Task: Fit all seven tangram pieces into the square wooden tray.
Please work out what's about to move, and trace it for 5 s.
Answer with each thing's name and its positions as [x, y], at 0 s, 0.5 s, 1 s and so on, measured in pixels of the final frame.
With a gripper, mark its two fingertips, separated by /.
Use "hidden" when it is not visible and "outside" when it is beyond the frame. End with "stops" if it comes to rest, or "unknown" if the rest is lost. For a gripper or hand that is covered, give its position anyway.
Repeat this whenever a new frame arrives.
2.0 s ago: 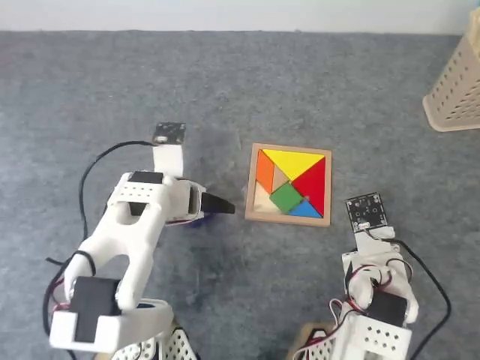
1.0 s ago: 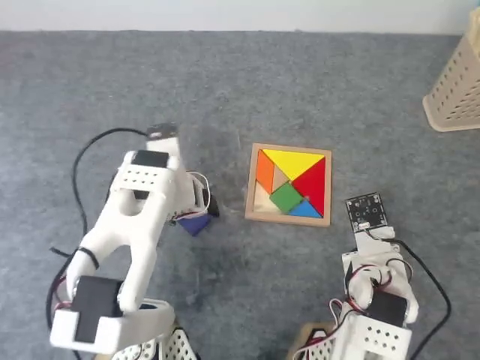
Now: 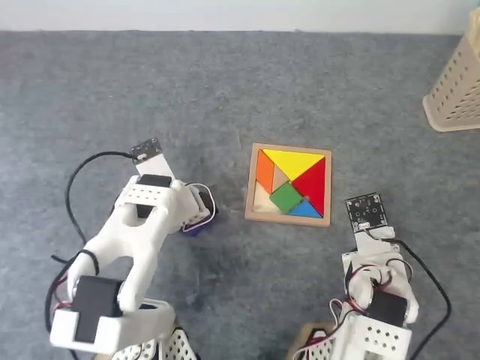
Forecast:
purple triangle tangram piece: [194, 221] [192, 222] [191, 222] [191, 222] [193, 223] [195, 230] [182, 229] [179, 229] [178, 229] [174, 229] [184, 216]
left gripper: [181, 222]/[216, 210] [174, 227]/[213, 227] [168, 223]/[207, 224] [169, 212]/[203, 200] [183, 224]/[214, 210] [183, 228]/[208, 219] [169, 219]/[190, 218] [161, 220]/[192, 228] [159, 226]/[191, 233] [160, 228]/[189, 233] [171, 217]/[200, 221]

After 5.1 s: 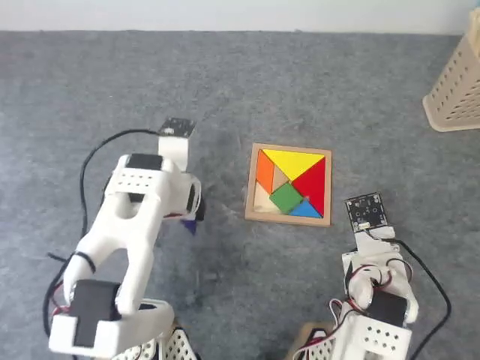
purple triangle tangram piece: [187, 213] hidden hidden [260, 171] [264, 181] [268, 191] [269, 197] [268, 196] [266, 195] [265, 194] [264, 192]
left gripper: [174, 214]/[203, 218] [229, 182]/[255, 184] [238, 177]/[264, 176] [247, 175]/[272, 172] [251, 184]/[276, 182] [254, 192]/[280, 192] [256, 197]/[282, 197] [255, 197]/[280, 196] [254, 196]/[279, 195] [253, 196]/[278, 193] [252, 195]/[278, 190]

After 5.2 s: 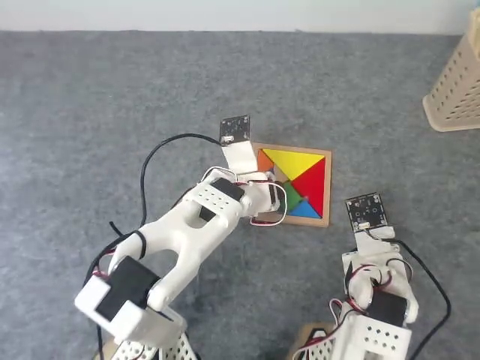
purple triangle tangram piece: [263, 191] [265, 197] [266, 198] [270, 203] hidden hidden hidden hidden hidden hidden hidden
left gripper: [252, 195]/[277, 189] [250, 193]/[277, 187] [251, 193]/[278, 187] [259, 194]/[282, 192] [266, 200]/[284, 211] [273, 199]/[289, 211] [277, 204]/[291, 215] [277, 204]/[291, 215] [275, 205]/[289, 216] stops

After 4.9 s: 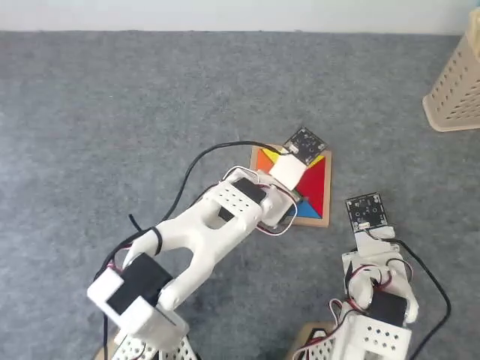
left gripper: [273, 205]/[287, 217] [270, 204]/[285, 215] [267, 202]/[283, 212] [265, 201]/[281, 211] [266, 201]/[282, 211] [266, 201]/[281, 210] [264, 201]/[279, 210] [265, 199]/[280, 209] [266, 197]/[281, 207] [264, 200]/[279, 209] [253, 196]/[266, 205]

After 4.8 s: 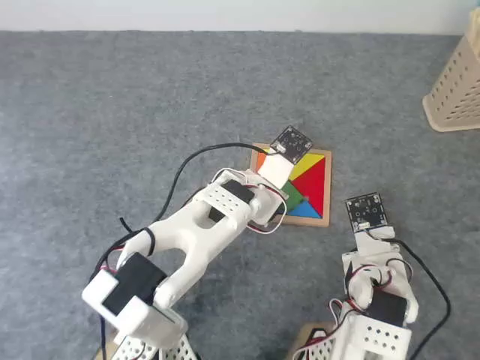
left gripper: [265, 201]/[279, 211] [235, 188]/[247, 196] [189, 205]/[199, 210] [148, 227]/[158, 228] [144, 228]/[154, 229] [140, 230]/[150, 231] stops

